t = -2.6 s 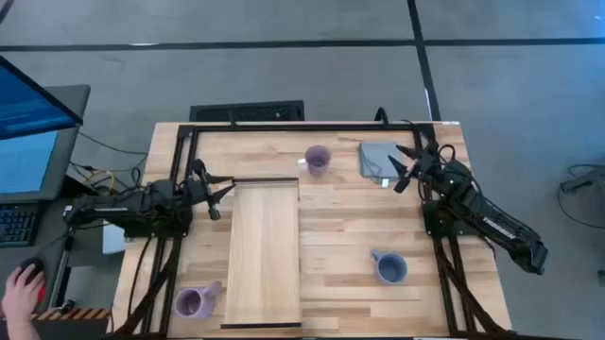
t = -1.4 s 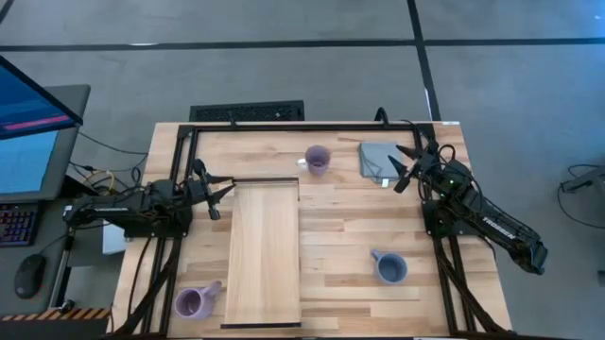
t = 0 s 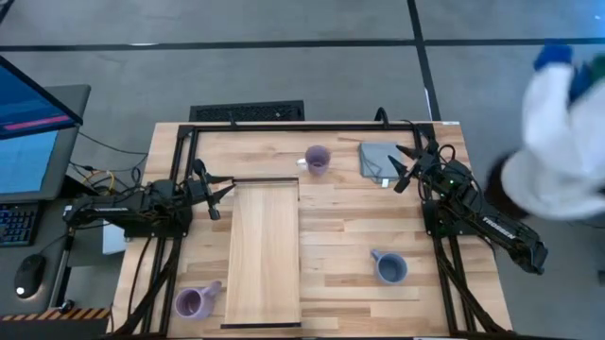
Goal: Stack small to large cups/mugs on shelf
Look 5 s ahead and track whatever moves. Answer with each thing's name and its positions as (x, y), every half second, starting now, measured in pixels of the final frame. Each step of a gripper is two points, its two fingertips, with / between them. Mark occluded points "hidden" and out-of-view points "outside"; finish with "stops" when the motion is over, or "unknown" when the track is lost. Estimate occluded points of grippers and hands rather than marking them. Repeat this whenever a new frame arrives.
robot's left gripper: (234, 179)/(236, 184) (234, 179)/(236, 184) (234, 179)/(236, 184) (229, 172)/(232, 178) (221, 166)/(224, 172) (222, 167)/(224, 172) (222, 167)/(224, 173) (222, 168)/(224, 174) (222, 168)/(224, 174) (222, 168)/(224, 174) (223, 175)/(225, 180)
robot's right gripper: (387, 156)/(395, 146) (387, 156)/(395, 146) (387, 156)/(395, 146) (388, 155)/(395, 146) (390, 151)/(397, 143) (390, 151)/(397, 143) (389, 153)/(396, 145) (392, 150)/(399, 141) (370, 152)/(375, 140) (340, 140)/(345, 128) (329, 138)/(336, 128)

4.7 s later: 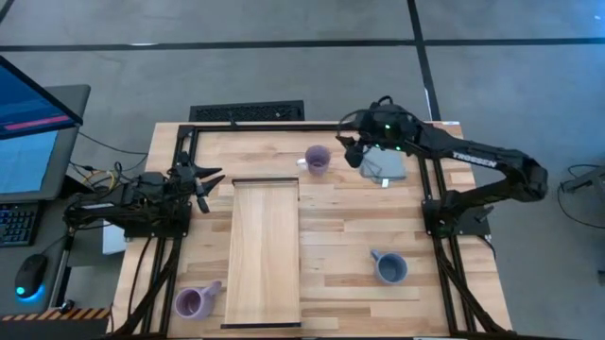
robot's left gripper: (222, 170)/(225, 175) (222, 176)/(224, 181) (222, 176)/(224, 181) (222, 176)/(224, 181) (222, 176)/(224, 181) (222, 176)/(224, 181) (222, 176)/(224, 181) (224, 178)/(226, 183) (228, 181)/(229, 187) (227, 176)/(229, 182) (227, 176)/(229, 182)
robot's right gripper: (336, 137)/(342, 126) (328, 142)/(335, 132) (325, 152)/(331, 142) (325, 152)/(332, 142) (325, 153)/(331, 143) (324, 158)/(329, 148) (325, 154)/(331, 143) (337, 158)/(342, 147) stops

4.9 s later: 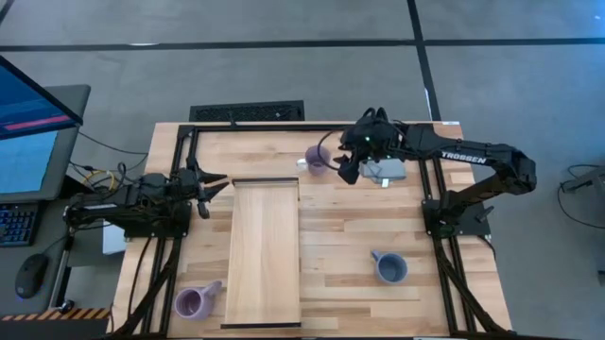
blue mug: (390, 267) (390, 267) (390, 267) (390, 267) (390, 267) (390, 267) (390, 267) (390, 267) (388, 265) (383, 260) (379, 256)
robot's right gripper: (333, 160)/(339, 149) (340, 163)/(347, 154) (376, 217)/(384, 209) (373, 240)/(381, 231) (387, 263)/(397, 255) (395, 264)/(407, 256) (394, 263)/(406, 255) (392, 264)/(404, 257) (391, 265)/(398, 261) (393, 263)/(394, 262) (385, 241)/(385, 241)

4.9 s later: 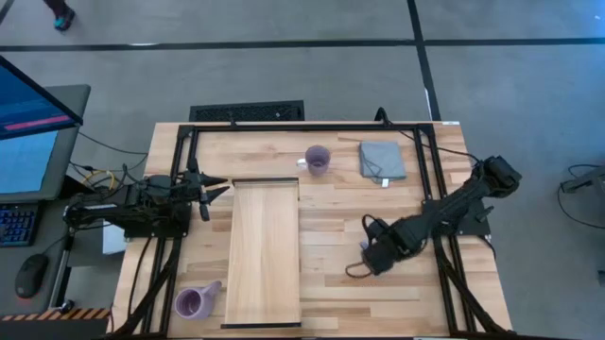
blue mug: (379, 256) hidden (340, 205) (317, 197) (296, 198) (290, 201) (287, 201) stops
robot's right gripper: (386, 248)/(387, 248) (371, 215)/(371, 214) (350, 192)/(350, 191) (319, 182)/(319, 181) (298, 183)/(298, 182) (291, 187)/(291, 186) (290, 186)/(289, 185) (288, 188)/(288, 186) (288, 189)/(288, 186) (287, 189)/(286, 186) (284, 190)/(283, 184)

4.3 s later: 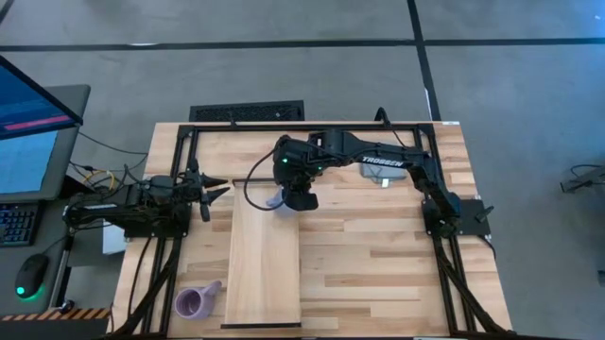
robot's right gripper: (288, 189)/(288, 187) (287, 190)/(286, 185) (282, 189)/(281, 183) (278, 188)/(277, 182) (275, 188)/(274, 182) (275, 193)/(273, 187) (282, 177)/(281, 171) (311, 185)/(312, 180) (309, 200)/(309, 194) (308, 201)/(308, 195) (313, 207)/(313, 202)

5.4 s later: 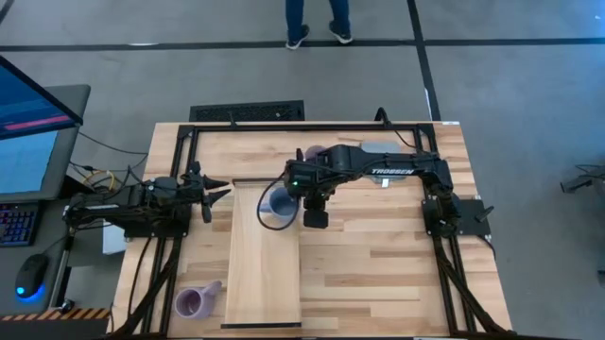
blue mug: (283, 205) (281, 205) (276, 205) (271, 205) (267, 205) stops
robot's right gripper: (307, 206)/(307, 201) (302, 206)/(302, 200) (297, 207)/(297, 201) (291, 204)/(291, 199) (287, 204)/(286, 198) (285, 202)/(284, 197) (287, 199)/(287, 193) (299, 190)/(299, 184) (318, 158)/(318, 152) (320, 143)/(320, 138) (331, 138)/(331, 133)

